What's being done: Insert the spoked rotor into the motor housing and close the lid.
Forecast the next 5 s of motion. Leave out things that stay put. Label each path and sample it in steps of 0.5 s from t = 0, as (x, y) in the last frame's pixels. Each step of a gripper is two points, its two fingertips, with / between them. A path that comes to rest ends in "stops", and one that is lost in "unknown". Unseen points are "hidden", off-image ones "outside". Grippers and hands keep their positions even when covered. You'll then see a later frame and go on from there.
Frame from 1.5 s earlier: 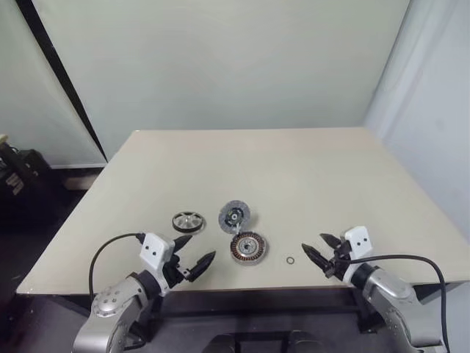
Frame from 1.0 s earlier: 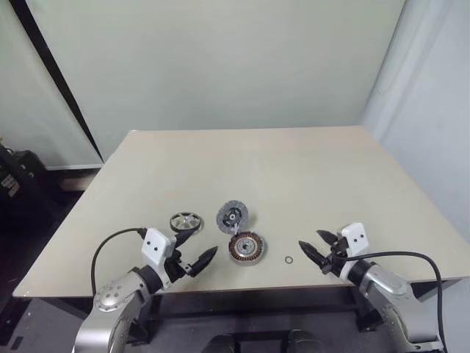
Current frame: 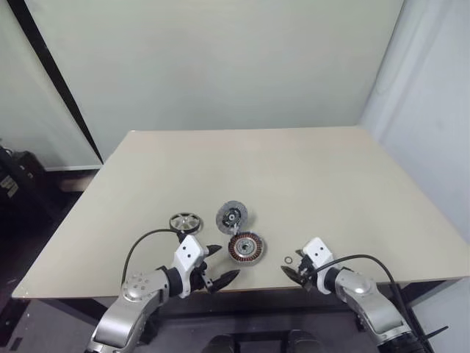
small black ring washer: (289, 260) (283, 251) (277, 242) (247, 242) (243, 245) stops
left gripper: (222, 246)/(240, 270) (212, 248)/(231, 269) (201, 249)/(221, 269) (198, 251)/(218, 270) (200, 252)/(220, 271) (201, 250)/(221, 269) (202, 250)/(222, 270) (202, 250)/(222, 270) (203, 250)/(223, 270) (203, 250)/(223, 270) (202, 247)/(220, 266)
right gripper: (281, 266)/(295, 251) (277, 256)/(287, 245) (273, 245)/(279, 239) (245, 241)/(249, 236) (241, 245)/(246, 238) stops

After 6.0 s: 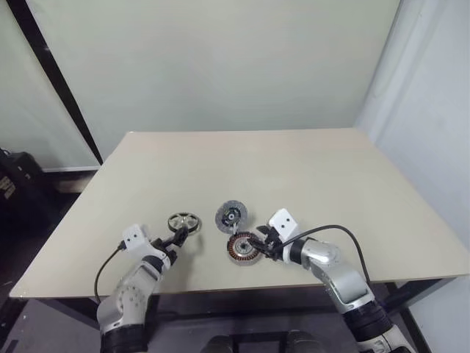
spoked metal rotor: (184, 223) (185, 220) (190, 224) (209, 244) (236, 243) (243, 243) (244, 244) (243, 246) stops
left gripper: (184, 227)/(187, 230) (181, 221)/(185, 226) (183, 223)/(186, 228) (200, 242)/(200, 248) (228, 240)/(226, 246) (235, 240)/(233, 246) (236, 240)/(234, 246) (235, 227)/(239, 232) (195, 227)/(217, 230) (194, 223)/(214, 227) (200, 225)/(211, 225)
right gripper: (247, 240)/(256, 227) (251, 245)/(265, 228) (256, 248)/(273, 228) (259, 250)/(277, 231) (263, 254)/(281, 235) (264, 255)/(283, 236) (265, 254)/(283, 235) (264, 252)/(283, 234) (248, 237)/(258, 228) (245, 249)/(252, 243) (255, 254)/(260, 241)

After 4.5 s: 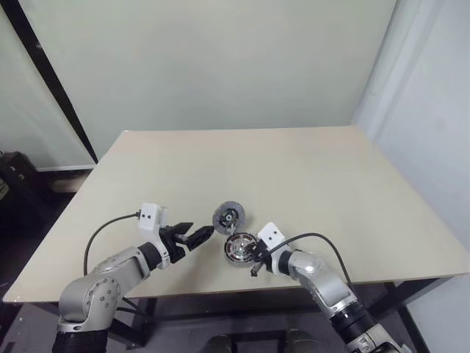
round gray motor lid: (229, 218) (229, 218) (230, 217) (230, 217) (231, 217) (236, 215) (242, 213) (250, 218) (264, 219) (253, 221) (254, 221)
left gripper: (194, 223)/(214, 227) (200, 225)/(211, 225) (198, 228)/(209, 226) (199, 230)/(211, 228) (200, 231)/(211, 230) (199, 232)/(210, 231) (198, 233)/(209, 232) (192, 229)/(202, 228) (181, 224)/(189, 222) (183, 227)/(191, 225) (184, 232)/(193, 231)
right gripper: (245, 249)/(252, 243) (255, 254)/(260, 241) (256, 261)/(261, 243) (255, 264)/(259, 243) (253, 266)/(257, 243) (249, 265)/(252, 239) (242, 263)/(245, 235) (225, 259)/(239, 235) (225, 251)/(238, 227) (208, 260)/(224, 230) (230, 271)/(236, 235)

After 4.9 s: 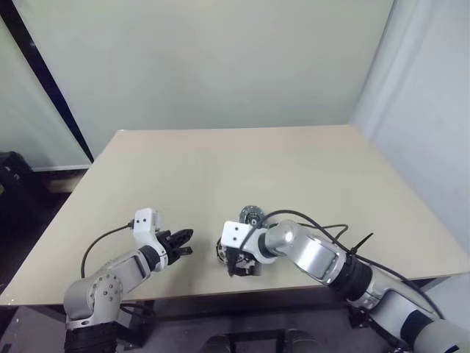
spoked metal rotor: (233, 249) (234, 247) (228, 247) (222, 247) (220, 247) (217, 248) (218, 248) (217, 249) (217, 249) hidden hidden
round motor housing with copper coils: (234, 251) (234, 249) (228, 249) (222, 249) (221, 249) (218, 250) stops
round gray motor lid: (253, 221) (254, 221) (253, 226) (253, 231) (253, 231) (245, 227) (245, 225) (227, 234) (217, 244) (217, 247) (217, 248)
left gripper: (184, 232)/(193, 230) (185, 234)/(194, 232) (186, 235)/(195, 233) (188, 236)/(197, 234) (188, 235)/(197, 234) (183, 235)/(192, 233) (165, 246)/(174, 245) (163, 245)/(173, 244) (169, 243)/(178, 242) (177, 243)/(187, 242) (180, 245)/(189, 244)
right gripper: (229, 271)/(236, 235) (231, 272)/(236, 235) (223, 268)/(231, 236) (215, 263)/(226, 237) (214, 263)/(225, 237) (207, 271)/(220, 235) (237, 219)/(236, 203) (229, 227)/(235, 216) (215, 244)/(226, 229) (214, 252)/(225, 229) (213, 256)/(220, 230)

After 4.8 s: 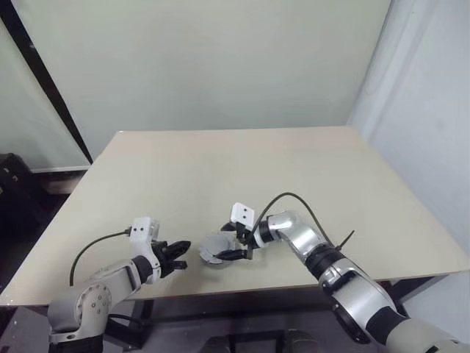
left gripper: (181, 243)/(191, 243) (177, 246)/(187, 245) (173, 249)/(183, 248) (172, 250)/(182, 248) (174, 249)/(184, 247) (176, 248)/(187, 246) (177, 248)/(187, 246) (177, 248)/(188, 246) stops
right gripper: (213, 256)/(220, 229) (213, 256)/(219, 231) (213, 256)/(219, 233) (213, 255)/(218, 234) (214, 255)/(219, 233) (214, 255)/(220, 232) (216, 257)/(220, 234) (217, 259)/(221, 235) (219, 261)/(222, 238) stops

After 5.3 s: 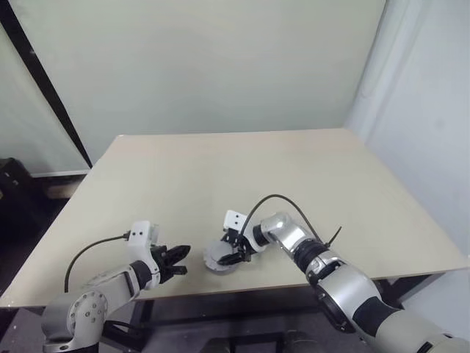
left gripper: (181, 248)/(191, 246) (176, 243)/(186, 242) (170, 237)/(180, 236) (177, 237)/(187, 236) (189, 242)/(199, 242) (201, 248)/(210, 249) stops
right gripper: (217, 262)/(220, 240) (216, 261)/(220, 239) (215, 260)/(220, 238) (215, 260)/(220, 238) (215, 260)/(220, 238) (215, 260)/(220, 238) (214, 257)/(222, 235) (215, 241)/(227, 226) (231, 227)/(239, 228) (232, 241)/(248, 251) (221, 249)/(237, 262)

